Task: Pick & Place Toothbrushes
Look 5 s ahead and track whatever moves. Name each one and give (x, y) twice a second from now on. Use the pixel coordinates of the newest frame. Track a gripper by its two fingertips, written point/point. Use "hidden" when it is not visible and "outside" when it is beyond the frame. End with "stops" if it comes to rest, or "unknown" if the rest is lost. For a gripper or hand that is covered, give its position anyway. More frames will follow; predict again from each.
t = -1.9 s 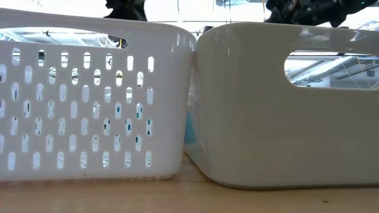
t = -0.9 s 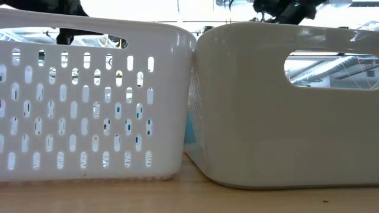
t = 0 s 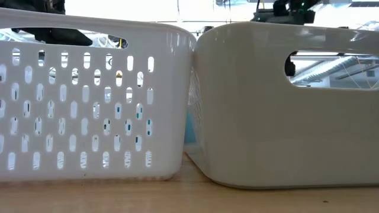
left gripper: (92, 41)/(90, 44) (92, 42)/(90, 45) (89, 38)/(87, 41) (80, 35)/(78, 38) (74, 35)/(72, 37) stops
right gripper: (268, 78)/(272, 79) (288, 69)/(297, 73) (301, 75)/(314, 80) (302, 87)/(325, 92) (301, 98)/(329, 102) (306, 125)/(333, 128) (309, 143)/(332, 144) (312, 146)/(327, 147) (315, 149)/(322, 149) (303, 129)/(309, 130) (294, 86)/(299, 89)

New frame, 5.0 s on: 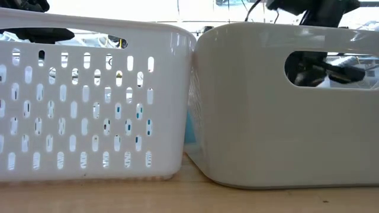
packaged blue toothbrush: (297, 82) hidden (230, 15) (229, 11) (208, 14) (184, 16) (158, 18) (151, 15) (146, 13) (143, 14) (141, 15)
left gripper: (74, 35)/(72, 37) (74, 35)/(72, 37) (74, 35)/(72, 37) (74, 35)/(72, 37) (74, 34)/(72, 37) (86, 21)/(84, 24) (102, 5)/(99, 8) (122, 13)/(119, 17) (140, 18)/(137, 24) (149, 15)/(145, 22) (157, 12)/(153, 20)
right gripper: (294, 86)/(299, 89) (255, 45)/(259, 47) (229, 21)/(232, 25) (226, 17)/(229, 21) (206, 10)/(210, 15) (181, 11)/(186, 16) (155, 13)/(159, 19) (150, 10)/(154, 16) (144, 7)/(149, 14) (142, 7)/(147, 15) (139, 7)/(145, 15)

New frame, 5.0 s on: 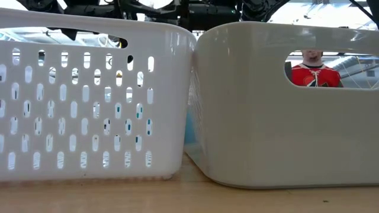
packaged blue toothbrush: (141, 15) (131, 26) (120, 37) (114, 41) (109, 44) (115, 57) (128, 64) hidden hidden hidden hidden
left gripper: (157, 12)/(153, 20) (145, 25)/(141, 31) (134, 38)/(130, 42) (124, 45)/(120, 49) (115, 52)/(110, 54) (117, 67)/(113, 68) (127, 81)/(123, 83) (126, 89)/(122, 90) (127, 92)/(119, 92) (129, 95)/(116, 94) (131, 98)/(113, 96)
right gripper: (139, 7)/(145, 15) (143, 10)/(148, 16) (148, 14)/(151, 16) (170, 12)/(172, 14) (196, 8)/(198, 12) (220, 2)/(221, 4) (237, 0)/(239, 0) (246, 0)/(247, 2) stops

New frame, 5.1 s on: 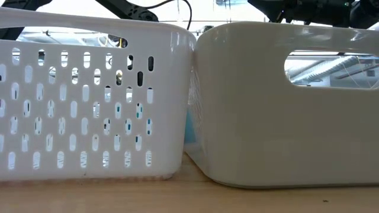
left gripper: (131, 98)/(113, 96) (131, 98)/(113, 96) (123, 77)/(103, 72) (112, 50)/(91, 43) (105, 23)/(85, 18) (104, 32)/(86, 31) (104, 50)/(88, 53) (95, 59)/(86, 64) (83, 77)/(74, 80) stops
right gripper: (247, 0)/(248, 3) (247, 0)/(248, 3) (247, 0)/(248, 3) (247, 0)/(248, 3) (247, 0)/(248, 3) (256, 25)/(263, 28) (267, 56)/(281, 60) (290, 71)/(310, 73) (308, 21)/(343, 38) outside outside

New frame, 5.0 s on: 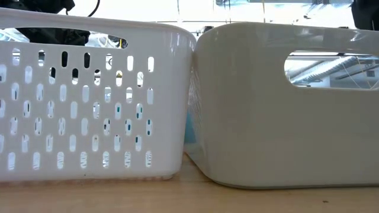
toothbrush in clear wrapper: hidden hidden hidden hidden hidden hidden (334, 63) (287, 28) (254, 14) hidden hidden
left gripper: (83, 77)/(74, 80) (83, 77)/(74, 80) (83, 77)/(74, 80) (83, 77)/(74, 80) (83, 77)/(74, 80) (83, 77)/(74, 80) (83, 77)/(74, 80) (83, 77)/(74, 80) (85, 76)/(76, 79) (97, 69)/(88, 76) (119, 34)/(111, 48)
right gripper: outside outside outside (378, 139)/(378, 139) (378, 131)/(378, 132) (376, 123)/(378, 125) (327, 54)/(332, 60) (276, 14)/(279, 19) (245, 3)/(247, 8) (222, 0)/(224, 3) (194, 0)/(196, 0)

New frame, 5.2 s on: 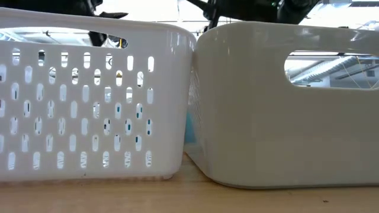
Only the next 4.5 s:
toothbrush in clear wrapper: hidden hidden hidden (158, 4) (154, 7) (142, 13) (115, 27) (84, 43) (104, 58) hidden
left gripper: (129, 14)/(121, 31) (155, 8)/(151, 26) (171, 12)/(158, 12) (183, 13)/(164, 0) (180, 6)/(170, 0) (171, 12)/(170, 17) (134, 31)/(132, 36) (90, 52)/(85, 56) (104, 70)/(99, 73) (117, 92)/(111, 93)
right gripper: (181, 0)/(182, 0) (166, 0)/(168, 0) (161, 0)/(163, 1) (157, 0)/(159, 3) (155, 0)/(156, 11) (158, 7)/(164, 3) (166, 9)/(179, 0) (176, 11)/(195, 0) (207, 16)/(208, 2) (234, 15)/(236, 2)

